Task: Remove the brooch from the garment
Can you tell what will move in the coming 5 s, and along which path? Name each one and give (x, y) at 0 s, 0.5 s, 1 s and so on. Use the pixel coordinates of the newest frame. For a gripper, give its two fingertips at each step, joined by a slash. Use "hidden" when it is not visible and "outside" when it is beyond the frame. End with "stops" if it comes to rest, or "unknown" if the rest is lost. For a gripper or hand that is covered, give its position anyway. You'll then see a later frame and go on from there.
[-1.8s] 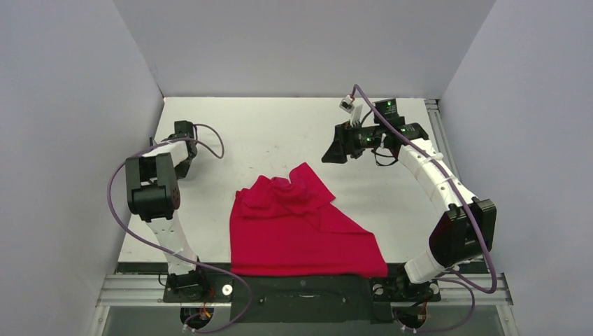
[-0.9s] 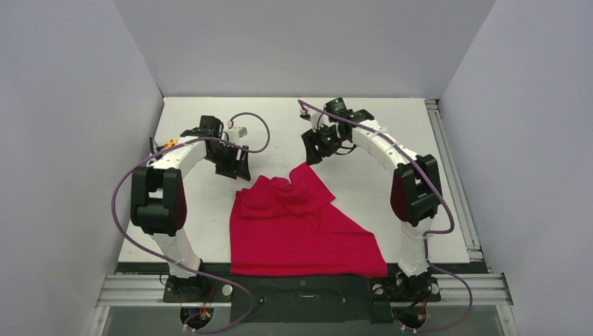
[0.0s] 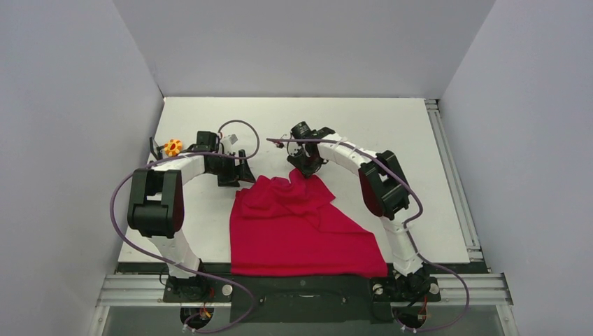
red T-shirt: (296, 229) (304, 224) (308, 222) (309, 224) (309, 226) (309, 226) (309, 226) (309, 226) (310, 217) stops
robot's left gripper: (241, 185)/(255, 181) (252, 185)/(260, 183) (269, 174)/(269, 174) (289, 199)/(289, 199) (271, 186)/(274, 198) (284, 176)/(289, 183) (292, 185)/(296, 187) (270, 172)/(270, 172) (226, 145)/(226, 145) (224, 171)/(224, 171) (261, 143)/(268, 150)
robot's right gripper: (307, 177)/(308, 176) (361, 171)/(361, 171) (378, 175)/(378, 175) (381, 180)/(381, 180) (388, 191)/(388, 191) (388, 192)/(388, 192) (388, 192)/(388, 192) (390, 190)/(390, 190) (404, 163)/(404, 163) (407, 196)/(407, 195) (379, 165)/(386, 158)

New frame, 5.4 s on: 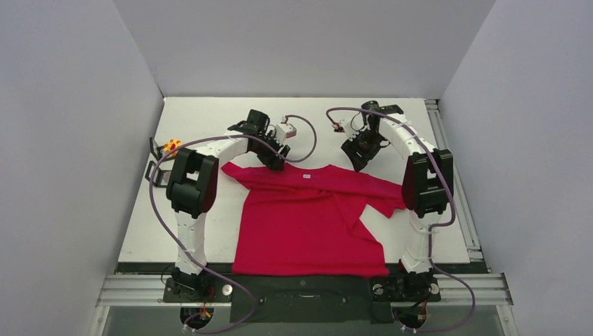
red T-shirt: (311, 216) (311, 216) (313, 207) (315, 196) (317, 193) stops
robot's left gripper: (277, 161)/(284, 169) (277, 165)/(278, 167) (274, 144)/(274, 144) (275, 120)/(275, 120) (256, 103)/(272, 111) (227, 130)/(239, 126) (249, 132)/(249, 132) (295, 134)/(295, 134) (297, 141)/(306, 149) (270, 121)/(280, 127) (271, 142)/(279, 146)
robot's right gripper: (356, 171)/(362, 165) (361, 181)/(363, 178) (367, 151)/(367, 151) (373, 135)/(373, 135) (373, 130)/(383, 123) (373, 120)/(388, 113) (389, 127)/(404, 121) stops

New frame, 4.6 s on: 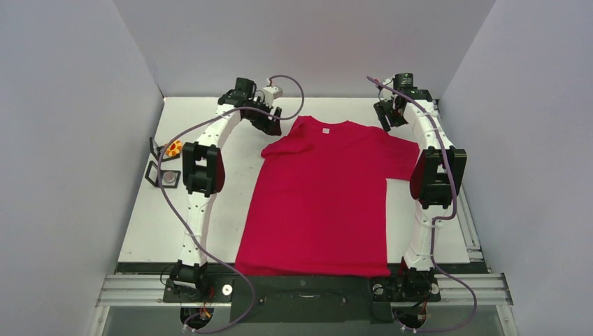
red T-shirt: (322, 194) (322, 194) (322, 194) (322, 194) (322, 194) (321, 194) (320, 193) (320, 192) (316, 191) (307, 190) (305, 189)
robot's left gripper: (271, 126)/(281, 132) (272, 143)/(279, 146) (270, 145)/(275, 147) (269, 138)/(275, 139) (269, 141)/(276, 144) (273, 146)/(273, 146) (257, 133)/(257, 133) (258, 141)/(265, 143) (258, 147)/(258, 147) (235, 148)/(237, 148) (250, 125)/(257, 128)
robot's right gripper: (388, 130)/(403, 124) (388, 130)/(403, 124) (388, 130)/(403, 124) (388, 130)/(403, 125) (387, 131)/(403, 125) (387, 131)/(403, 125) (389, 143)/(393, 141) (388, 155)/(392, 153) (393, 157)/(396, 155) (393, 160)/(396, 158) (369, 133)/(373, 132)

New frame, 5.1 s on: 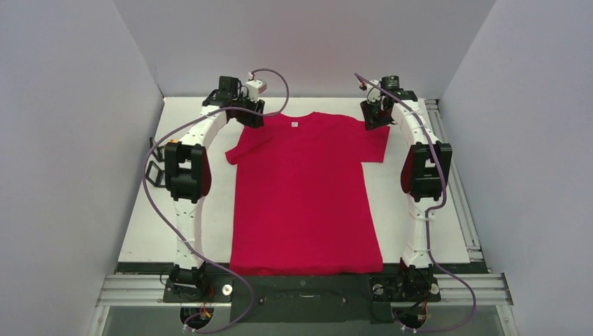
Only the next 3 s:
robot's left gripper: (256, 120)/(263, 124) (263, 134)/(268, 136) (261, 132)/(261, 132) (231, 116)/(231, 116) (214, 111)/(234, 117) (193, 103)/(216, 104) (188, 160)/(213, 159)
robot's right gripper: (367, 129)/(371, 128) (361, 136)/(365, 136) (370, 143)/(371, 143) (385, 149)/(385, 149) (385, 148)/(392, 146) (396, 102)/(418, 101) (397, 149)/(419, 149)

